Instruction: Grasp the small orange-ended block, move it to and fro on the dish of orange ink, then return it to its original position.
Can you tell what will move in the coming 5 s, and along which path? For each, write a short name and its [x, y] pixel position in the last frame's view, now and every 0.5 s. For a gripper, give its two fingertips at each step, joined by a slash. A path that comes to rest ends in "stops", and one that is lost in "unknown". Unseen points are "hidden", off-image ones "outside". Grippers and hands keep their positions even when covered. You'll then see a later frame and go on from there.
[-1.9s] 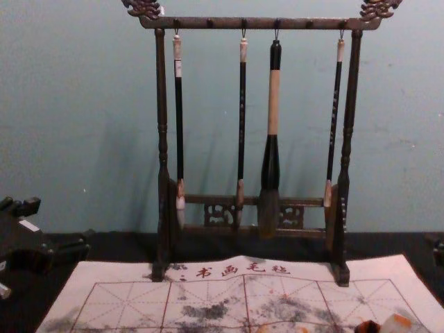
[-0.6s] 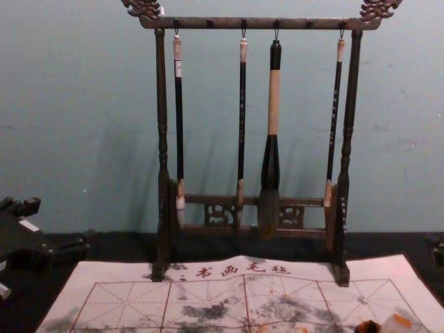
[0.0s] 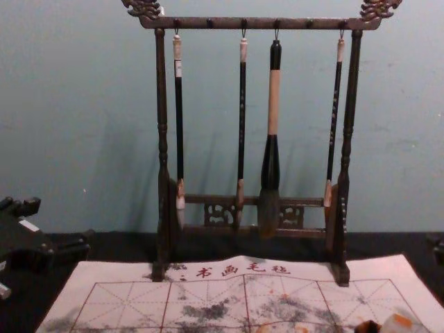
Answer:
robot's right gripper: [433, 237]/outside [441, 226]/outside outside outside outside outside/[426, 292] outside/[417, 295] outside/[412, 294] outside/[412, 293] outside/[412, 293] outside/[407, 301]

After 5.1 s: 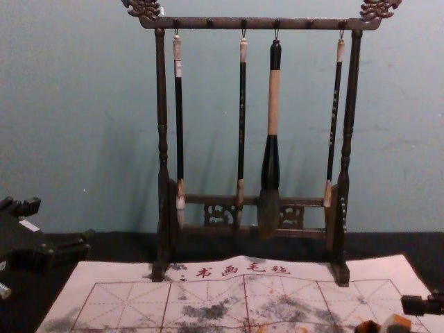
small orange-ended block: [394, 326] [397, 324] [397, 324] [396, 323] [389, 316] [392, 293] [384, 275] [356, 285] [332, 307] [311, 321] [295, 324]
robot's right gripper: [394, 330]/[406, 303] [403, 320]/[406, 314] [403, 320]/[406, 314] [402, 320]/[405, 314] [404, 301]/[407, 294] [415, 276]/[417, 270] [403, 255]/[406, 249] [368, 269]/[369, 262] [340, 298]/[341, 290] [315, 312]/[315, 304] [297, 321]/[297, 312]

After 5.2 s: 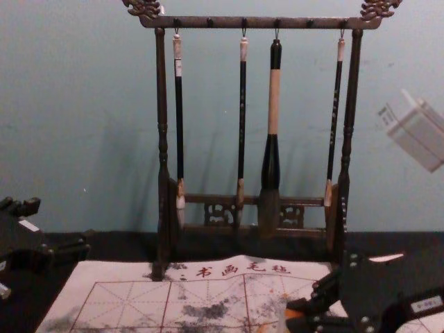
small orange-ended block: [288, 325] [274, 327] [262, 326] [273, 323] [287, 325] [284, 330] [272, 327] [270, 322] [280, 319] [278, 324] [276, 328]
robot's right gripper: [291, 322]/[291, 313] [276, 327]/[276, 318] [265, 324]/[265, 315] [273, 310]/[274, 302] [292, 318]/[292, 310] outside/[287, 331] [270, 332]/[269, 323] [269, 310]/[269, 302] [288, 310]/[288, 302] [297, 323]/[296, 314] outside/[284, 329]

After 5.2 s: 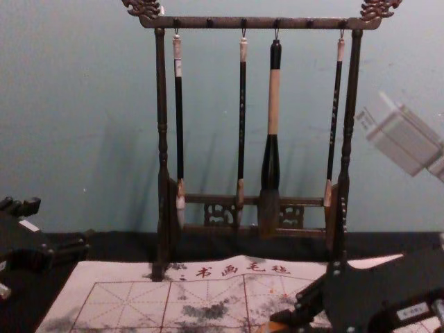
small orange-ended block: [275, 330] [261, 326] [267, 322] [285, 323] [287, 330] [271, 329] [274, 325] [287, 323] [293, 328] [288, 327] [317, 307]
robot's right gripper: outside/[275, 326] [260, 326]/[260, 317] [268, 311]/[268, 303] [288, 319]/[288, 311] outside/[287, 331] outside/[267, 327] [269, 321]/[269, 313] [289, 319]/[290, 311] [294, 332]/[293, 323] [290, 328]/[290, 320] [300, 306]/[300, 297]

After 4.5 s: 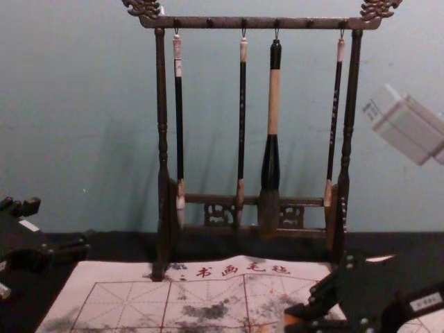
small orange-ended block: [288, 327] [317, 307] [347, 288] [381, 288] [403, 300] [403, 309] [400, 315] [398, 322] stops
robot's right gripper: [290, 328]/[290, 320] [300, 306]/[300, 297] [355, 264]/[355, 257] [406, 266]/[405, 259] [423, 283]/[423, 275] [418, 289]/[418, 282] [410, 308]/[410, 300] [402, 318]/[402, 311] [400, 324]/[400, 316] [400, 323]/[400, 315] [398, 328]/[398, 311]

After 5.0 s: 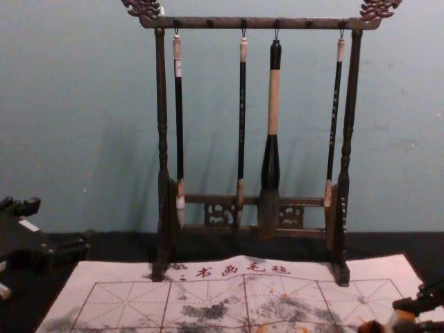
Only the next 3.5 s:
robot's right gripper: [398, 328]/[398, 311] outside/[396, 298] outside/[397, 285] [405, 239]/[431, 195] outside outside stops

